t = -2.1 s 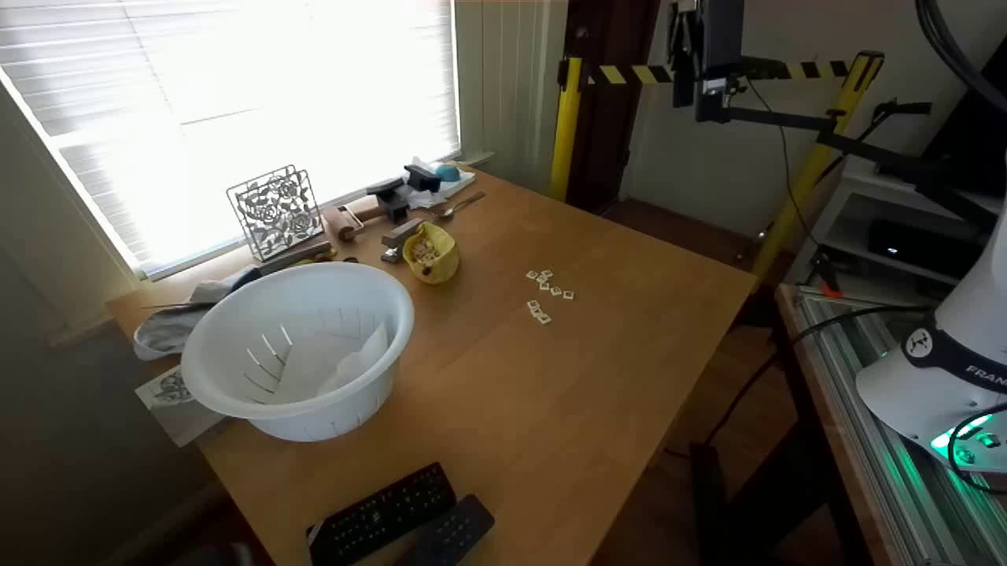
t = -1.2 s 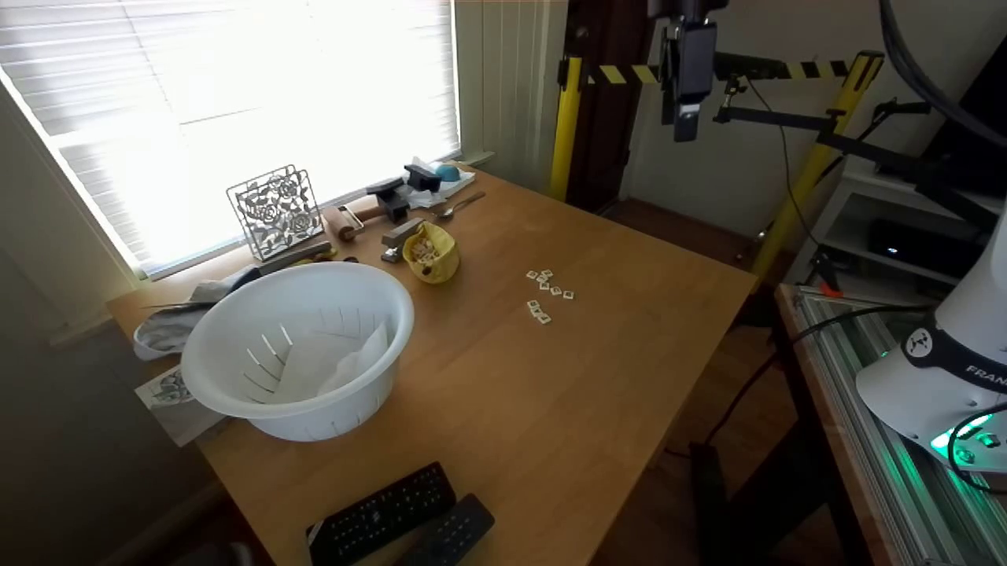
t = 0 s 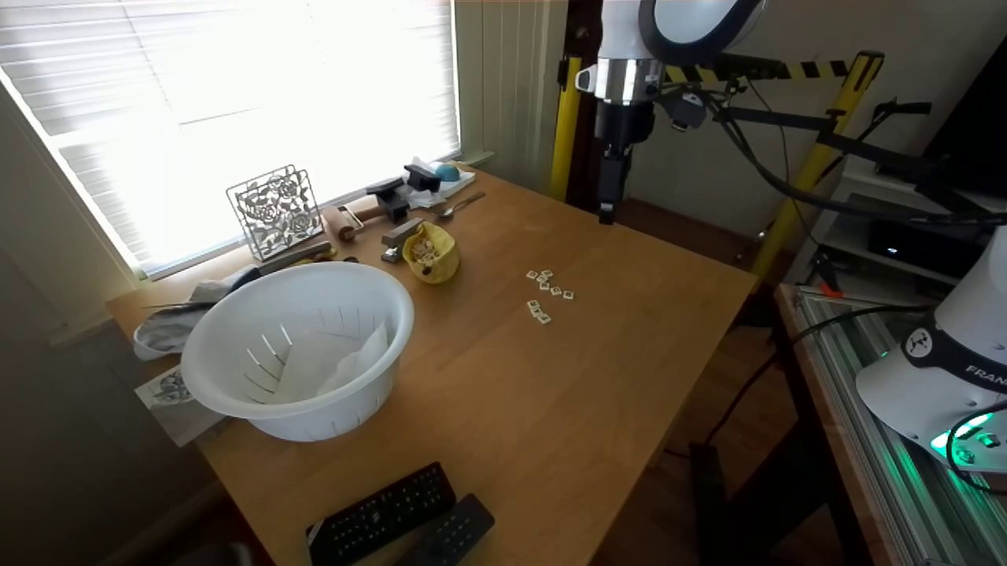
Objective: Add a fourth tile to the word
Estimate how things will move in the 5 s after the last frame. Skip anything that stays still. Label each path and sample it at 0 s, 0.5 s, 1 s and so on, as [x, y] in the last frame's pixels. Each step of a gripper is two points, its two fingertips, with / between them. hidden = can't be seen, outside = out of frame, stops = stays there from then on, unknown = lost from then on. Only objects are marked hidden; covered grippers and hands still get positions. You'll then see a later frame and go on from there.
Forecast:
gripper: [615, 202]/[606, 222] [596, 199]/[582, 220] [579, 220]/[560, 242] [571, 234]/[552, 257] [567, 241]/[548, 264] [565, 242]/[550, 260] [564, 256]/[560, 261] [558, 267]/[557, 267] [548, 271]/[548, 271] stops

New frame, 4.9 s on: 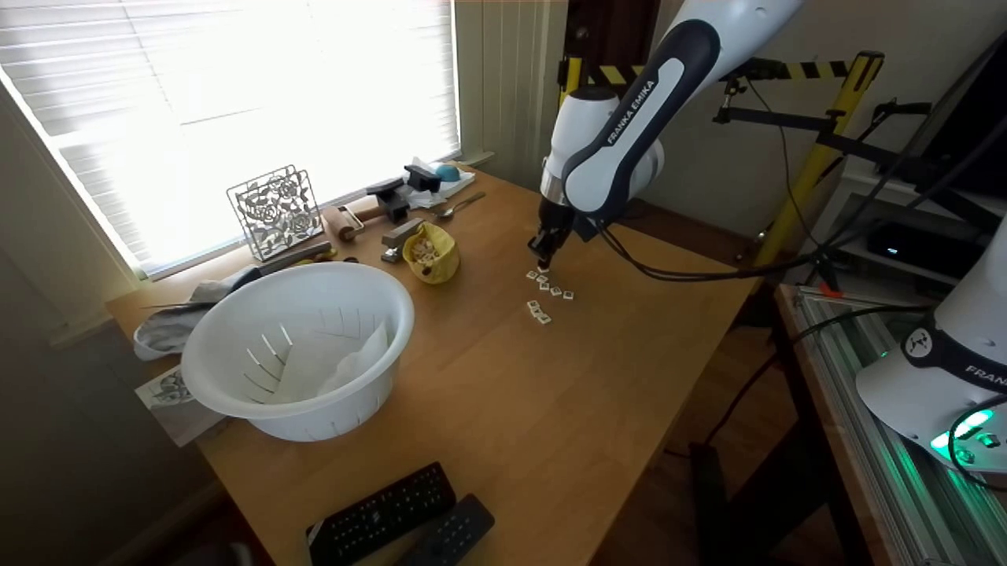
small cream letter tile: [543, 269] [535, 267] [528, 264] [522, 269] [517, 274] [520, 276] [523, 280] [527, 284] [528, 290] stops
gripper: [544, 267]/[543, 268] [534, 263]/[534, 263] [530, 264]/[529, 264] [524, 268]/[524, 268] [519, 273]/[518, 273] [520, 275]/[520, 275] [525, 278]/[525, 278] [528, 283]/[528, 283] [529, 288]/[529, 289] stops

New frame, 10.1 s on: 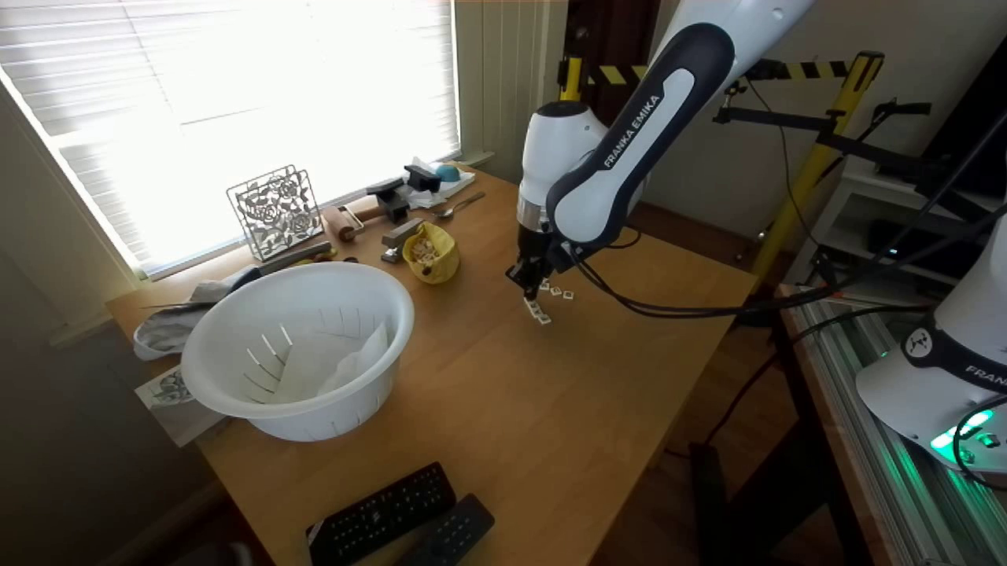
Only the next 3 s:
gripper: [530, 298]/[530, 298] [531, 296]/[530, 296] [532, 278]/[531, 278] [527, 261]/[527, 261] [533, 261]/[533, 261] [544, 254]/[543, 254] [549, 250]/[548, 254]

